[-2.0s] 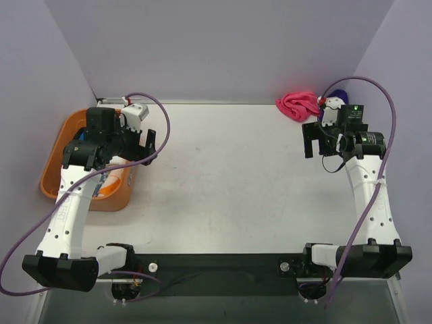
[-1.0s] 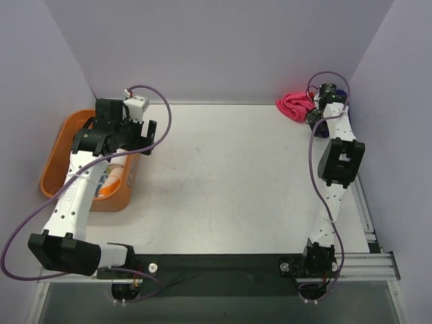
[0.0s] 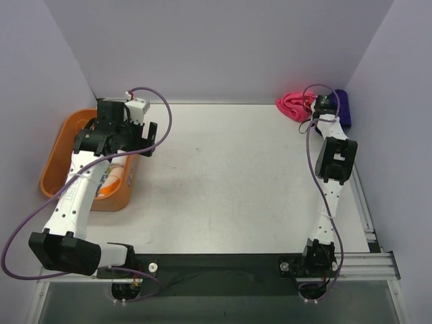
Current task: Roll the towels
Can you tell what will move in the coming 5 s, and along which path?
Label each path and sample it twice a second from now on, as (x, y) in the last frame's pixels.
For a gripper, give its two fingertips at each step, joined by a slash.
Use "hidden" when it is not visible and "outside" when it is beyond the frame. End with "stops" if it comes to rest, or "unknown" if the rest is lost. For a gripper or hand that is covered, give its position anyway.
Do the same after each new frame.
purple towel: (333, 113) (331, 126) (292, 159) (255, 169) (265, 166) (266, 167) (264, 170) (257, 175) (249, 180) (244, 184) (244, 184)
robot's left gripper: (131, 141)/(154, 148) (136, 137)/(158, 144) (141, 138)/(162, 145) (150, 141)/(167, 145) (203, 181)/(208, 186) (198, 188)/(202, 195) (184, 193)/(188, 201) (207, 183)/(211, 190) (177, 198)/(182, 208) (177, 163)/(184, 175) (177, 165)/(183, 175)
robot's right gripper: (334, 133)/(335, 132) (317, 133)/(319, 132) (237, 155)/(239, 155) (234, 149)/(245, 149) (306, 163)/(308, 163) (310, 171)/(312, 171) (307, 189)/(308, 188) (309, 187)/(311, 187) (299, 207)/(301, 206) (314, 155)/(324, 153) (315, 151)/(322, 151)

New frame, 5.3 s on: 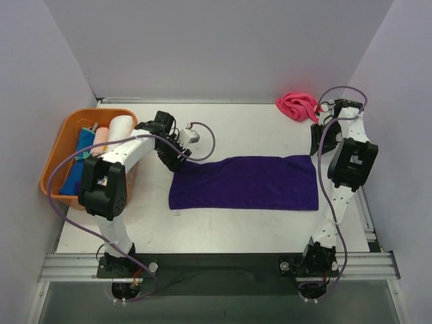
robot's right gripper: (310, 155)/(317, 156) (305, 156)/(308, 156) (309, 152)/(310, 152) (299, 185)/(300, 185) (302, 181)/(308, 180) (299, 184)/(304, 184) (291, 193)/(292, 192) (290, 190)/(291, 189) (284, 206)/(290, 200) (282, 201)/(285, 199) (279, 208)/(284, 206)

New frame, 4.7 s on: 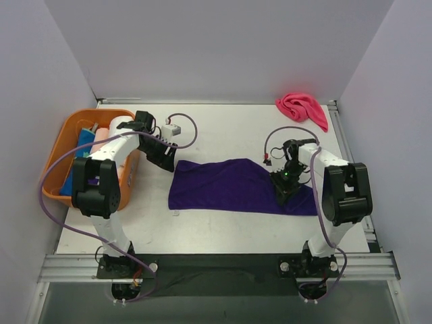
purple towel: (242, 187) (242, 187) (242, 187) (242, 187) (242, 187) (242, 187) (242, 187) (243, 187) (244, 176) (242, 170) (240, 182)
robot's left gripper: (165, 165)/(174, 170) (165, 166)/(174, 171) (167, 166)/(174, 172) (175, 166)/(174, 179) (181, 163)/(179, 172) (182, 159)/(179, 167) (184, 164)/(182, 170) (182, 169)/(182, 171) (172, 140)/(172, 140) (150, 129)/(150, 129) (138, 148)/(138, 148)
robot's right gripper: (279, 204)/(283, 203) (281, 210)/(286, 208) (286, 206)/(288, 205) (292, 195)/(293, 195) (294, 193)/(295, 193) (296, 192)/(297, 191) (297, 191)/(299, 191) (299, 190)/(300, 189) (320, 159)/(322, 159) (331, 150)/(333, 149) (343, 160)/(345, 159)

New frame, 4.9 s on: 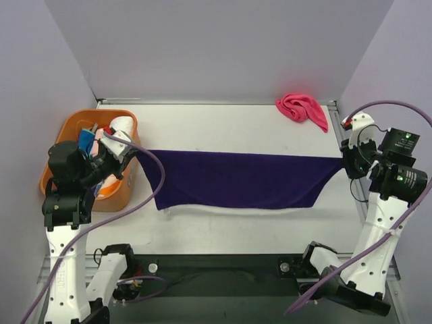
purple towel: (240, 180) (242, 191) (242, 178) (241, 175) (240, 171) (240, 171) (241, 173) (241, 175) stops
robot's left gripper: (137, 148)/(137, 148) (161, 155)/(161, 155) (170, 148)/(170, 148) (164, 138)/(173, 143) (166, 173)/(167, 174) (172, 196)/(172, 196) (171, 203)/(171, 203) (167, 206)/(167, 207) (172, 152)/(178, 160) (168, 145)/(175, 151) (166, 143)/(175, 149)
robot's right gripper: (343, 161)/(346, 160) (321, 160)/(323, 159) (309, 151)/(310, 151) (309, 146)/(320, 142) (311, 179)/(313, 178) (306, 194)/(307, 193) (309, 198)/(310, 198) (311, 206)/(313, 205) (312, 153)/(323, 150) (305, 151)/(311, 151) (302, 148)/(307, 148)

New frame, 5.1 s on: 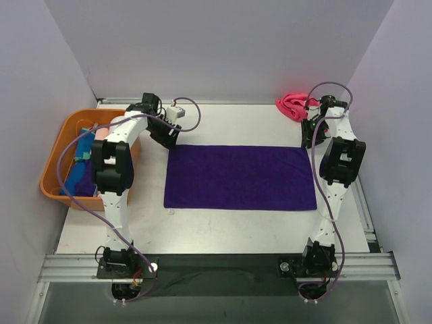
purple towel: (240, 178) (240, 178) (240, 178) (240, 176) (240, 174) (239, 184) (239, 186) (239, 188) (239, 189) (238, 190) (236, 192)
robot's left gripper: (166, 143)/(175, 149) (168, 141)/(176, 146) (172, 144)/(173, 145) (172, 143)/(172, 143) (170, 145)/(170, 145) (164, 162)/(164, 162) (166, 173)/(166, 173) (163, 177)/(163, 177) (165, 191)/(165, 191) (162, 194)/(162, 194) (162, 198)/(162, 198)
robot's right gripper: (301, 148)/(307, 148) (303, 148)/(304, 148) (303, 148)/(304, 148) (305, 143)/(307, 143) (311, 142)/(312, 142) (311, 163)/(313, 163) (312, 170)/(314, 170) (317, 176)/(318, 176) (316, 186)/(317, 186) (322, 186)/(324, 185) (311, 192)/(318, 191)

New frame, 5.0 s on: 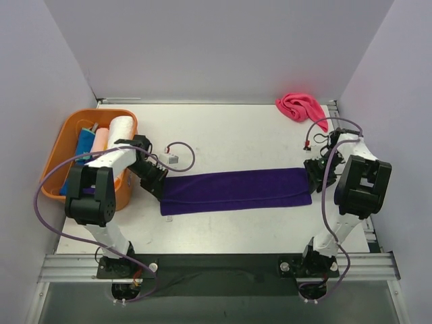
purple towel: (236, 192) (236, 192) (237, 191) (238, 192) (238, 193) (239, 193) (241, 192) (243, 192) (243, 192) (242, 184) (240, 187)
robot's left gripper: (162, 199)/(162, 199) (163, 199)/(163, 199) (163, 198)/(163, 198) (161, 195)/(161, 195) (163, 206)/(163, 206) (165, 197)/(165, 197) (167, 188)/(167, 188) (168, 209)/(168, 209) (169, 203)/(169, 203) (167, 185)/(167, 185) (164, 190)/(164, 190)
robot's right gripper: (310, 193)/(317, 192) (303, 190)/(310, 190) (307, 189)/(308, 189) (312, 185)/(313, 185) (311, 193)/(313, 193) (312, 193)/(313, 193) (316, 186)/(317, 186) (317, 190)/(318, 190) (315, 195)/(317, 195) (316, 184)/(318, 184) (318, 188)/(319, 188)

